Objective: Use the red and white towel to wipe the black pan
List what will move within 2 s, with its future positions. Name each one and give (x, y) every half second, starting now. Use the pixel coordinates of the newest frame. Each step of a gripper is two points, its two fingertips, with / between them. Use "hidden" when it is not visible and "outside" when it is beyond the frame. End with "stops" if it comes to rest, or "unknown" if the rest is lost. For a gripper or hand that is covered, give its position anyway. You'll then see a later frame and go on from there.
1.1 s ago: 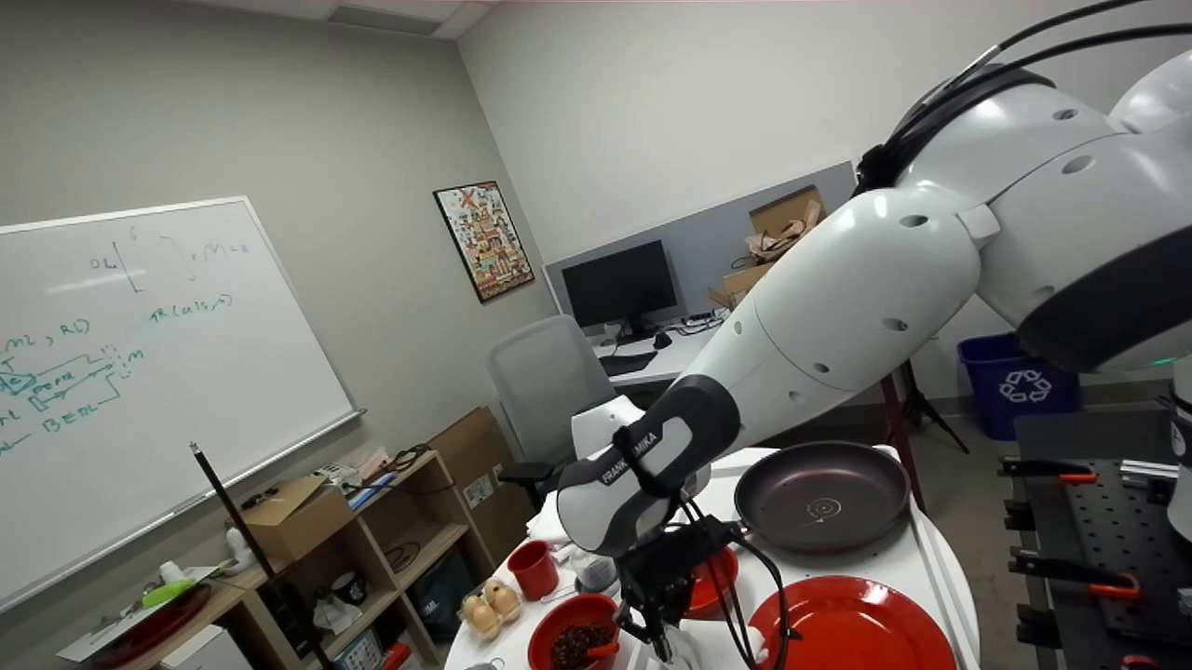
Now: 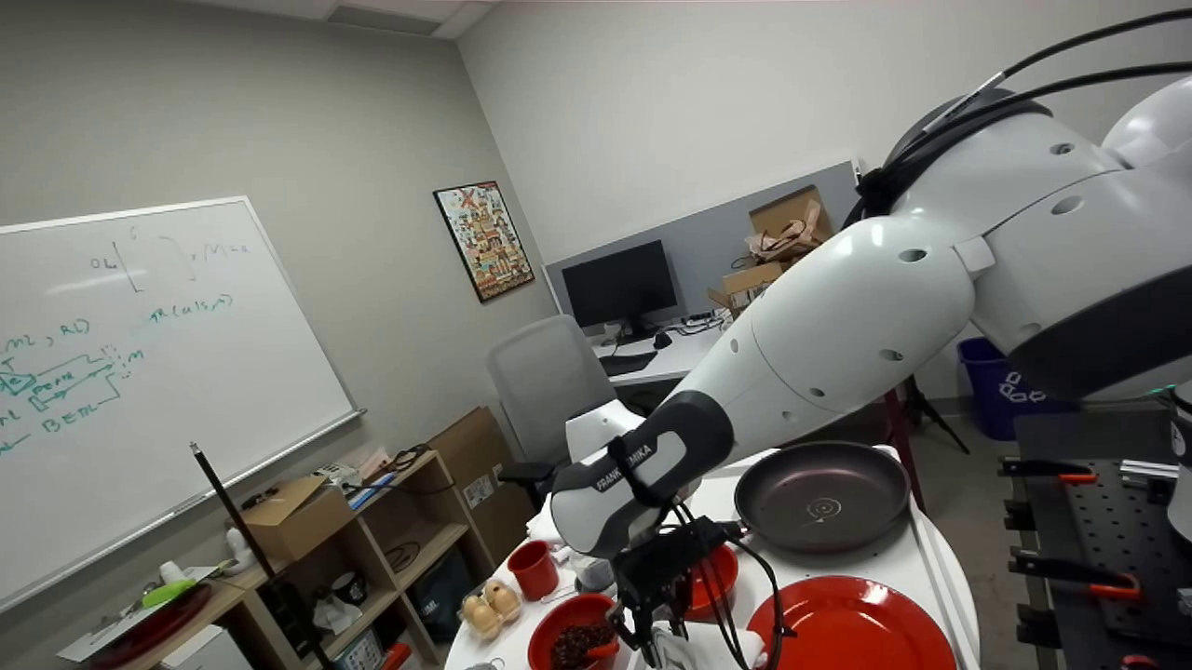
gripper: (684, 646)/(661, 664) (693, 628)/(645, 666) (689, 621)/(642, 661) (686, 577)/(638, 615) (698, 533)/(646, 562)

